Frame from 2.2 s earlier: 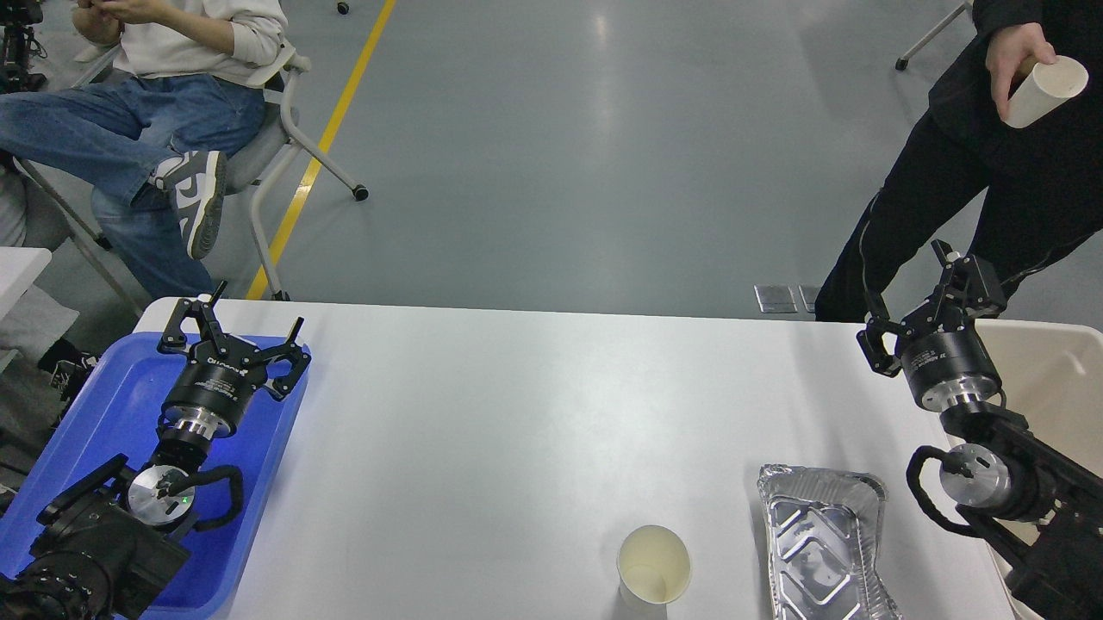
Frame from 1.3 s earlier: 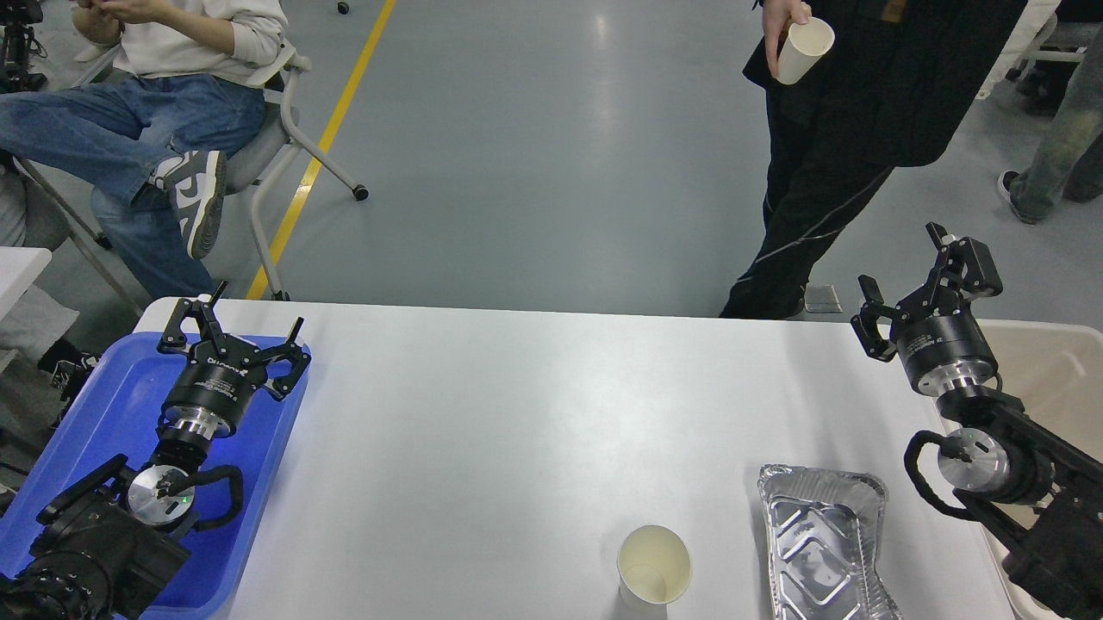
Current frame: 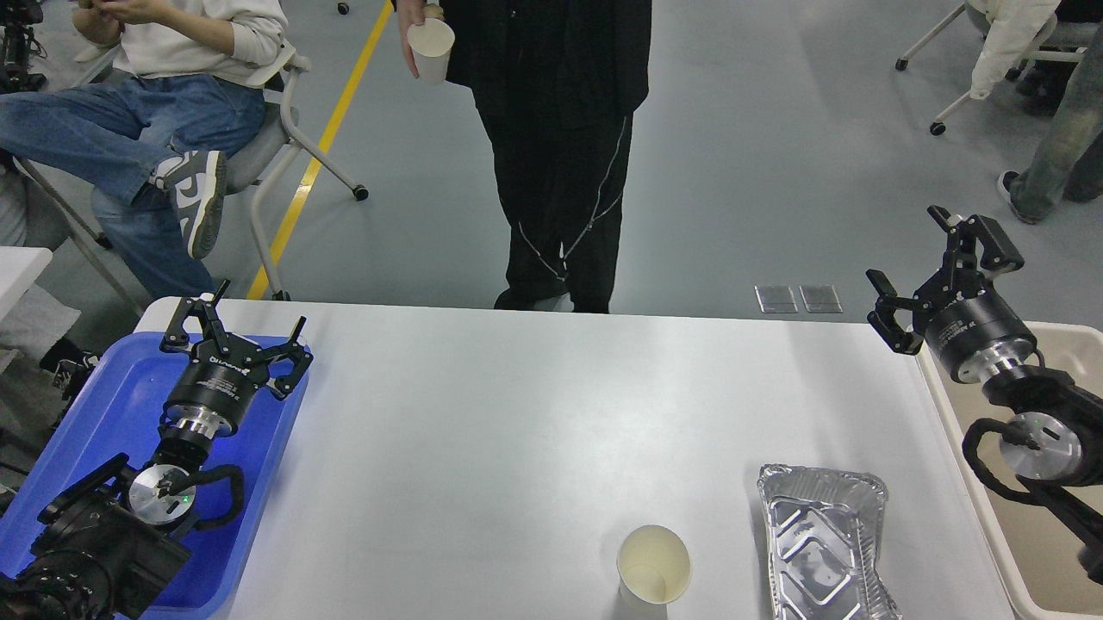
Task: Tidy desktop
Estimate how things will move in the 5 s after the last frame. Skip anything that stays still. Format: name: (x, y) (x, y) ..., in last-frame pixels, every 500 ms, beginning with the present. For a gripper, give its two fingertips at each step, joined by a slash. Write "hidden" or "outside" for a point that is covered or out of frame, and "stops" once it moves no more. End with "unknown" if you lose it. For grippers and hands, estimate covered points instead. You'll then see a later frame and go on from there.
white paper cup: (651, 577) (651, 577) (651, 577) (651, 577) (651, 577) (651, 577) (651, 577) (651, 577) (651, 577) (646, 571) (640, 552)
robot's right gripper: (936, 188)/(877, 248) (933, 174)/(883, 243) (885, 182)/(859, 252) (787, 257)/(801, 303) (734, 317)/(768, 332) (678, 378)/(717, 365) (646, 455)/(683, 426) (632, 514)/(661, 468) (618, 538)/(647, 490) (623, 520)/(623, 520) (625, 516)/(625, 516)

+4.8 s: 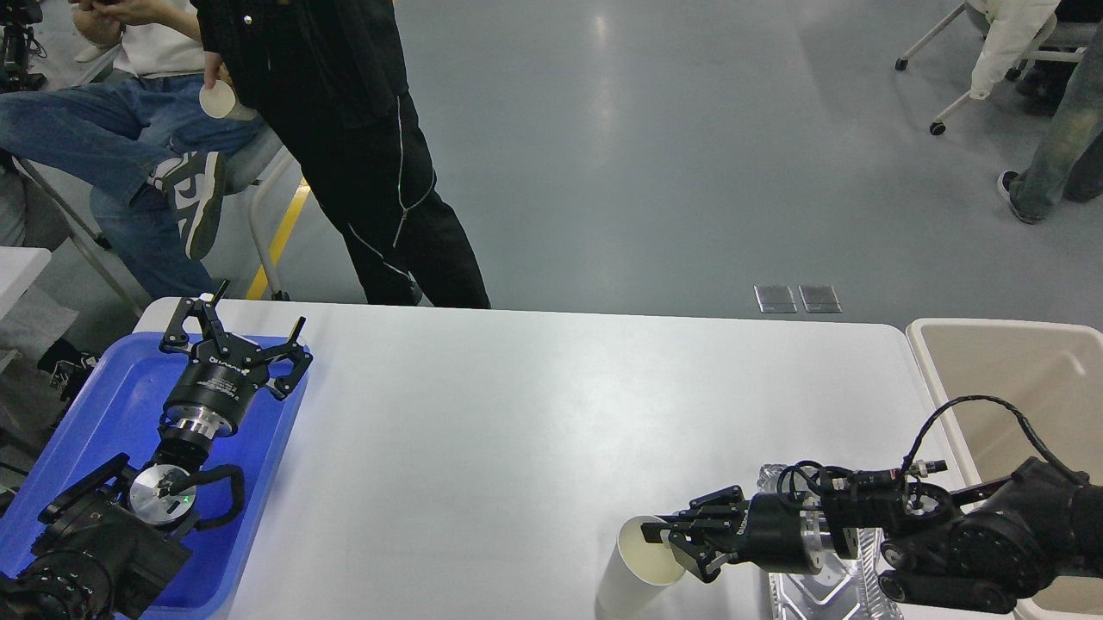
white paper cup: (641, 565) (640, 537) (667, 454) (693, 397) (712, 341) (729, 314) (796, 260) (865, 215) (958, 208) (1016, 240) (1073, 272)
robot's right gripper: (625, 521)/(625, 521) (628, 501)/(628, 501) (654, 413)/(654, 413) (676, 357)/(676, 357) (694, 294)/(694, 294) (709, 274)/(709, 274) (794, 217)/(794, 217) (887, 179)/(887, 179) (1009, 174)/(1009, 174) (1093, 215)/(1093, 215) outside

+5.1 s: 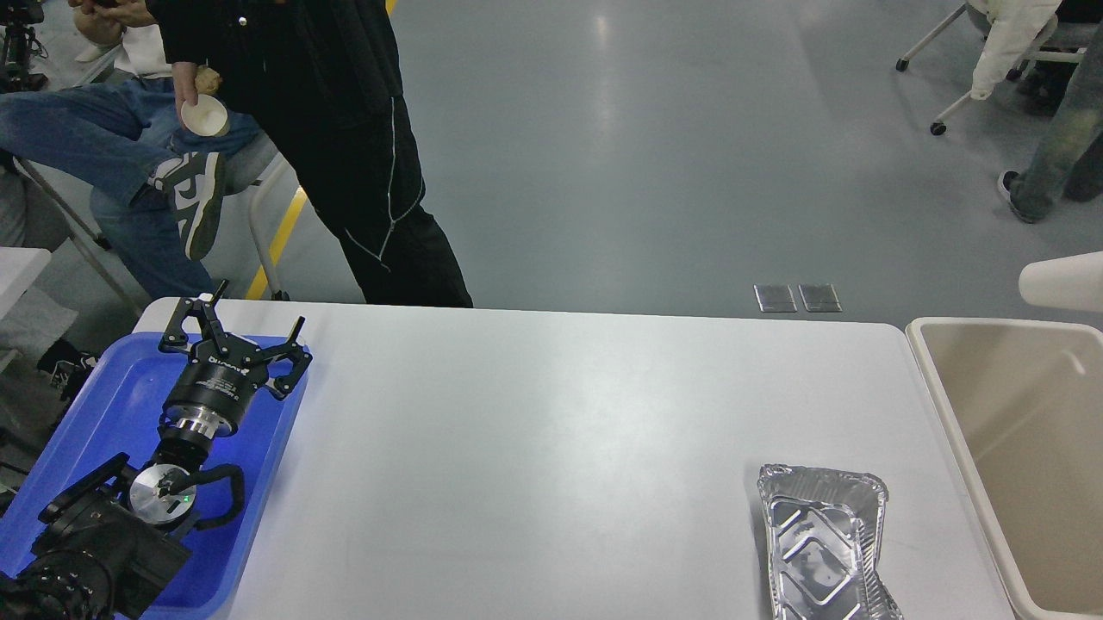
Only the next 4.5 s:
white paper cup: (1079, 281) (1094, 354) (1086, 433) hidden hidden hidden hidden hidden hidden hidden
robot's right gripper: outside outside outside outside outside outside (1091, 355)/(1085, 420) (1015, 284)/(971, 341) (965, 238)/(903, 288) unknown

